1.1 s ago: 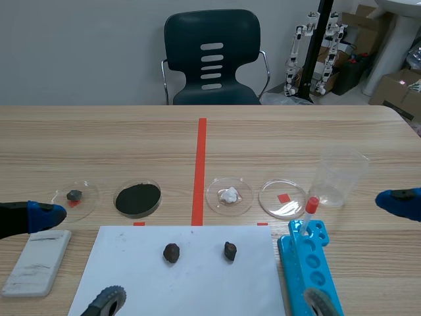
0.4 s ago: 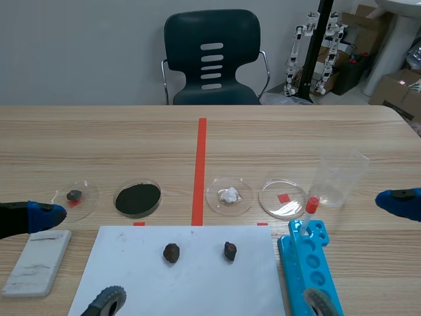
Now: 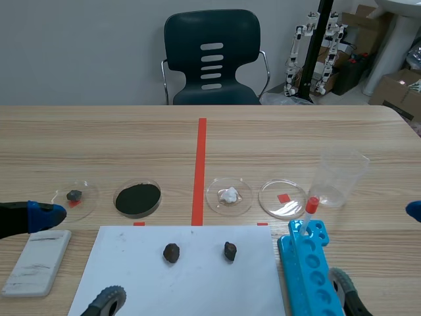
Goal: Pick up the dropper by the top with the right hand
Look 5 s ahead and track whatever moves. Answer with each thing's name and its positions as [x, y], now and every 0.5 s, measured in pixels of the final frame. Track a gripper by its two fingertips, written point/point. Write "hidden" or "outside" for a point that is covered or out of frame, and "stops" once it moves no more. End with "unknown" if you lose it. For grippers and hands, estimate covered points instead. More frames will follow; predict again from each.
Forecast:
robot's right gripper: [340, 276]/[416, 212] [311, 240]/[381, 202] [282, 221]/[347, 190] [283, 215]/[334, 192] [283, 218]/[332, 196] [285, 218]/[327, 197] [289, 218]/[327, 198] [294, 215]/[320, 201] [298, 213]/[316, 203] [302, 211]/[313, 205] [305, 210]/[311, 206]

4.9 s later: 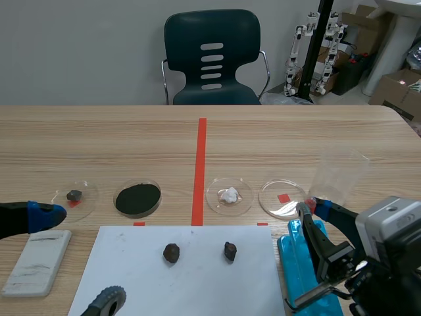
clear dropper with red top: [305, 221] [306, 220] [306, 219] [305, 216] [308, 204] [318, 205] [314, 242] [313, 244] stops
robot's right gripper: [305, 210]/[311, 206] [308, 208]/[314, 205] [307, 208]/[314, 205] [310, 214]/[316, 210] [314, 186]/[322, 180] [331, 192]/[341, 187] [323, 224]/[333, 217] [321, 228]/[331, 221] stops

